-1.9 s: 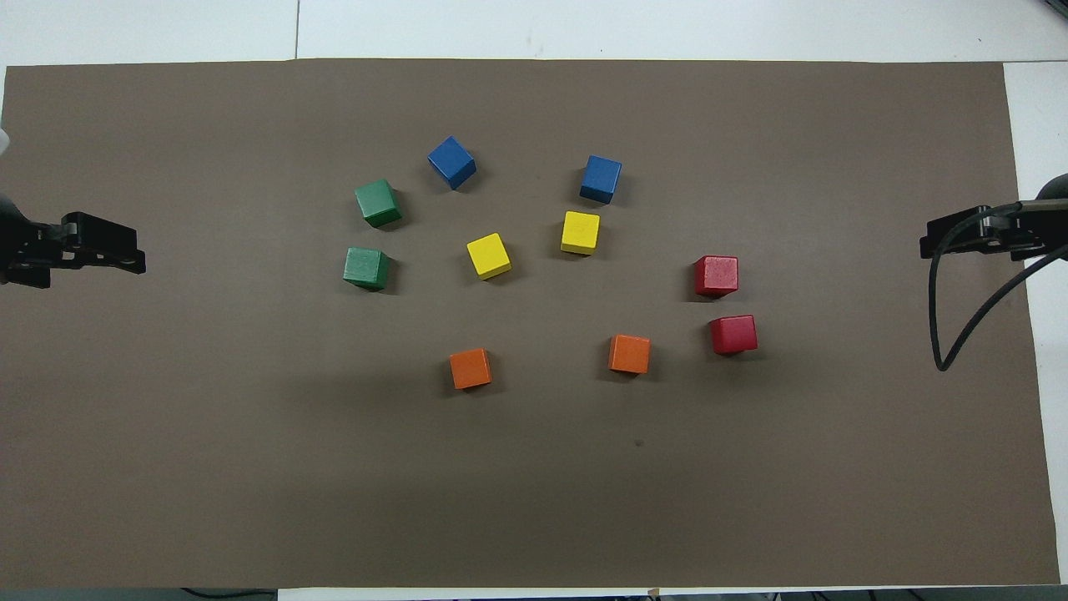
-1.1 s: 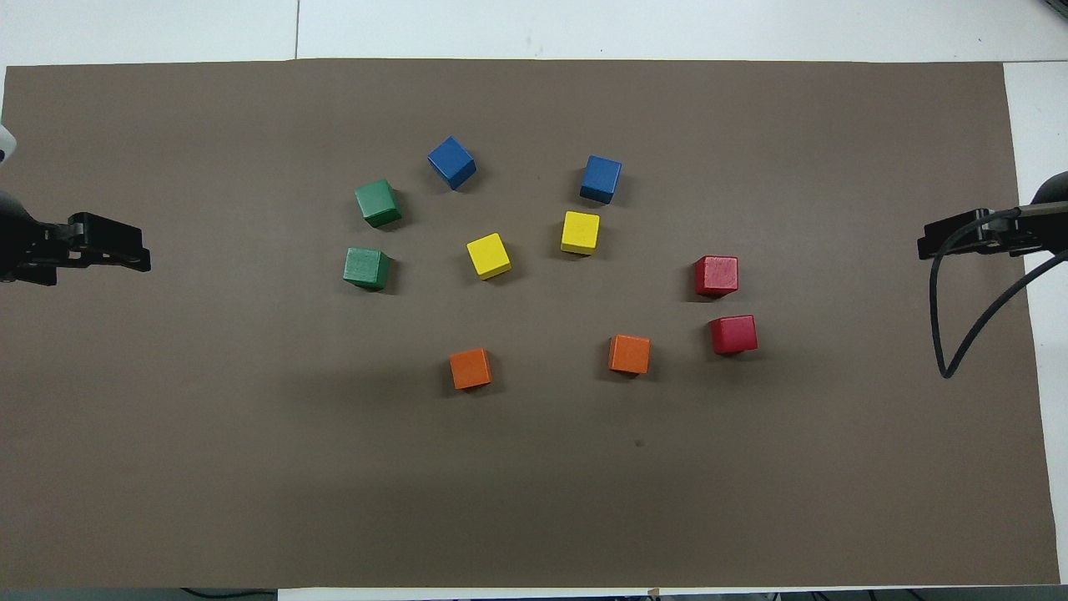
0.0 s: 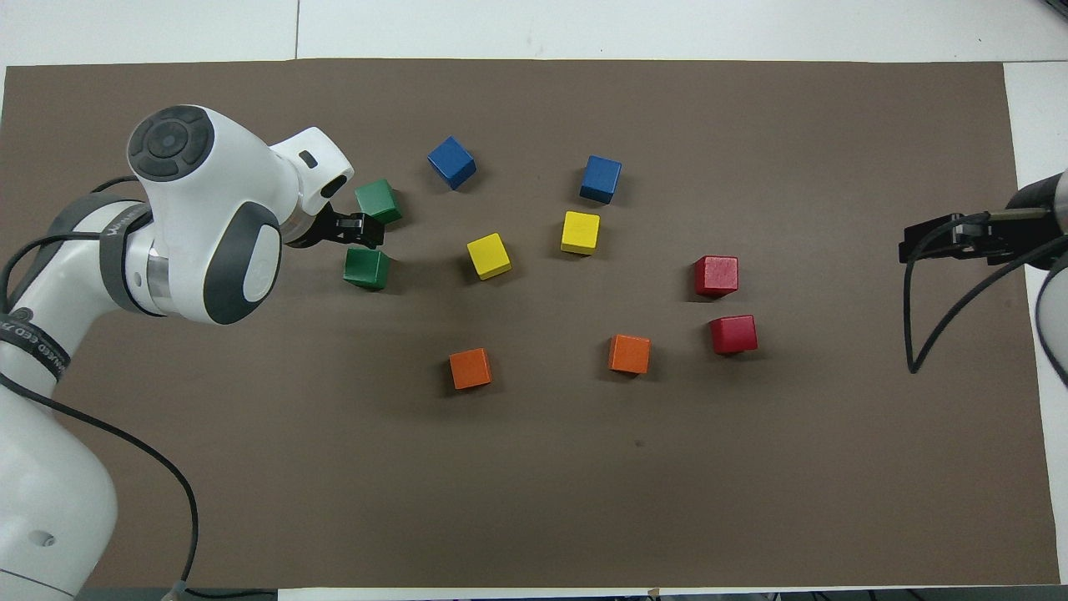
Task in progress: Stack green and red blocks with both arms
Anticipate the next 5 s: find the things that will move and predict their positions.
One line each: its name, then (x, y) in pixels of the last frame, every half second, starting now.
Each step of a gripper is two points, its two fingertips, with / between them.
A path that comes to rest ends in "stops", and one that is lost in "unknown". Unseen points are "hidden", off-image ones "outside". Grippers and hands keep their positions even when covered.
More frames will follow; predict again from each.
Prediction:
green block: (365, 269) (365, 269) (365, 269) (367, 268) (330, 267) (176, 266) (143, 264) (150, 265) stops
red block: (733, 334) (733, 334) (733, 334) (733, 334) (732, 334) (731, 335) (781, 307) (879, 266) (878, 268) (861, 277) (858, 279)
robot's left gripper: (369, 238)/(309, 235) (383, 244)/(327, 242) (399, 256)/(343, 256) (397, 265)/(362, 265) (366, 252)/(334, 254) (188, 254)/(154, 256) (164, 261)/(131, 261) (174, 262)/(141, 262) (183, 262)/(131, 261) (190, 212)/(127, 206) (371, 199)/(311, 216)
robot's right gripper: (987, 255)/(904, 253) (859, 294)/(790, 295) (811, 309)/(747, 312) (781, 314)/(720, 318) (768, 327)/(709, 332) (761, 330)/(711, 334) (787, 311)/(751, 313) (931, 259)/(894, 261) (898, 262)/(863, 264) (883, 275)/(850, 277) (881, 275)/(848, 278)

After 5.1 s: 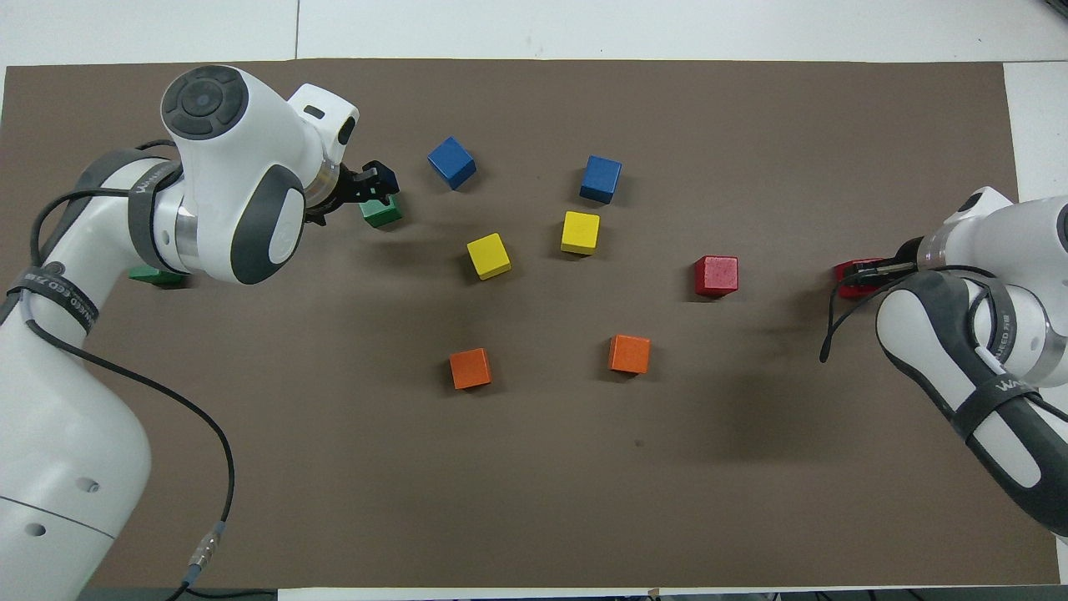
green block: (377, 204) (377, 204) (377, 204) (377, 206) (353, 208) (258, 217) (158, 244) (111, 247) (123, 246) (115, 255) (120, 246)
red block: (716, 275) (716, 275) (716, 275) (716, 275) (716, 275) (717, 275) (722, 275) (780, 262) (881, 240) (877, 254) (888, 256)
robot's left gripper: (382, 196)/(324, 216) (388, 183)/(336, 211) (394, 180)/(345, 209) (390, 185)/(357, 202) (386, 190)/(356, 203) (263, 203)/(226, 210) (157, 245)/(120, 243) (141, 239)/(105, 234) (153, 239)/(118, 234) (143, 247)/(109, 244) (146, 235)/(111, 233)
robot's right gripper: (881, 275)/(848, 278) (914, 269)/(853, 275) (819, 261)/(752, 258) (777, 270)/(716, 259) (755, 274)/(696, 262) (753, 282)/(695, 275) (740, 292)/(706, 290) (805, 279)/(766, 279) (907, 259)/(867, 263) (903, 269)/(864, 272) (912, 274)/(874, 276)

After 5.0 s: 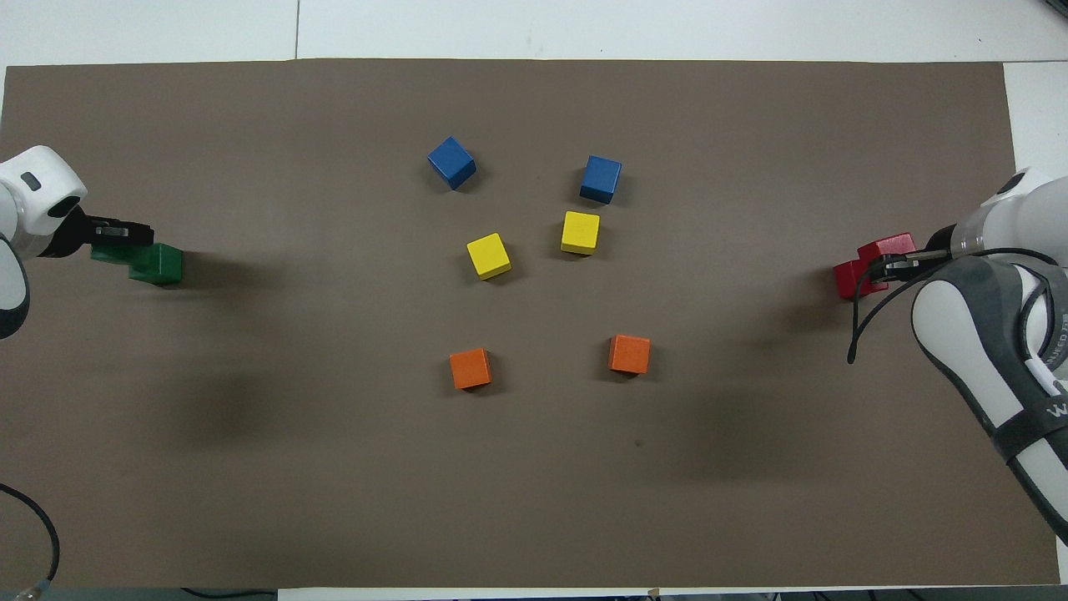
robot's left gripper: (145, 235)/(110, 233) (155, 244)/(120, 242) (162, 247)/(101, 243) (123, 227)/(56, 225) (97, 208)/(18, 222) (91, 231)/(6, 249) (109, 240)/(23, 256) (138, 255)/(51, 266) (137, 268)/(49, 279) stops
robot's right gripper: (912, 274)/(874, 276) (909, 283)/(871, 283) (905, 289)/(868, 288) (905, 288)/(868, 287) (903, 290)/(867, 290) (903, 290)/(866, 290) (919, 290)/(857, 288) (922, 287)/(858, 285) (961, 280)/(885, 282) (1042, 291)/(950, 294) (1046, 274)/(954, 276)

